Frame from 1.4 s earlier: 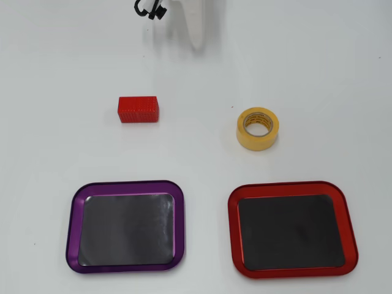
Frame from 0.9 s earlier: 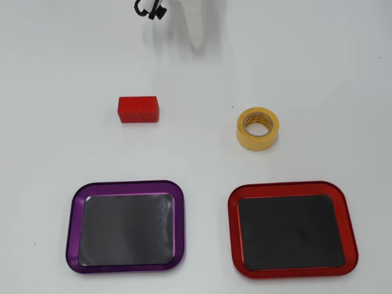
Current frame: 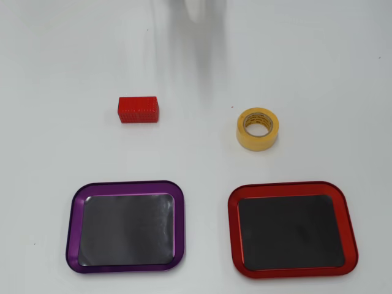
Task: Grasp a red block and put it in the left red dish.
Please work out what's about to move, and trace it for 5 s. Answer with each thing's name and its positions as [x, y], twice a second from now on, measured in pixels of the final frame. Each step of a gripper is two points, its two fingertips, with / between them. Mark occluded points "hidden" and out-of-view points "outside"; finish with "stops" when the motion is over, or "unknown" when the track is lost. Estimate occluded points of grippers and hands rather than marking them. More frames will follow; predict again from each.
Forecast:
red block: [138, 110] [138, 110] [138, 110] [138, 110] [138, 110] [138, 106] [146, 77] [267, 25] [328, 121] [327, 202] [323, 245]
white robot gripper: [195, 21]/[195, 17] [150, 65]/[157, 47] [139, 102]/[143, 79] [135, 121]/[138, 93] [135, 130]/[137, 98] [139, 124]/[138, 99] [150, 92]/[148, 73] [279, 34]/[271, 21] [342, 132]/[325, 114] [341, 217]/[321, 192] [323, 221]/[303, 195]

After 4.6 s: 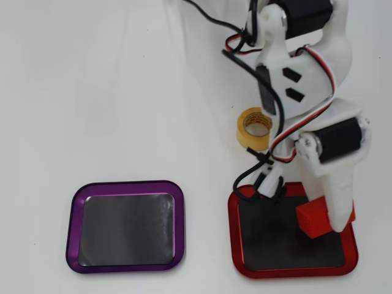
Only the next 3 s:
red block: [325, 216] [323, 253] [318, 254] stops
white robot gripper: [339, 232]/[318, 205] [318, 218]/[299, 193] [323, 154]/[308, 142] [290, 63]/[275, 43] outside outside [208, 54]/[207, 47]

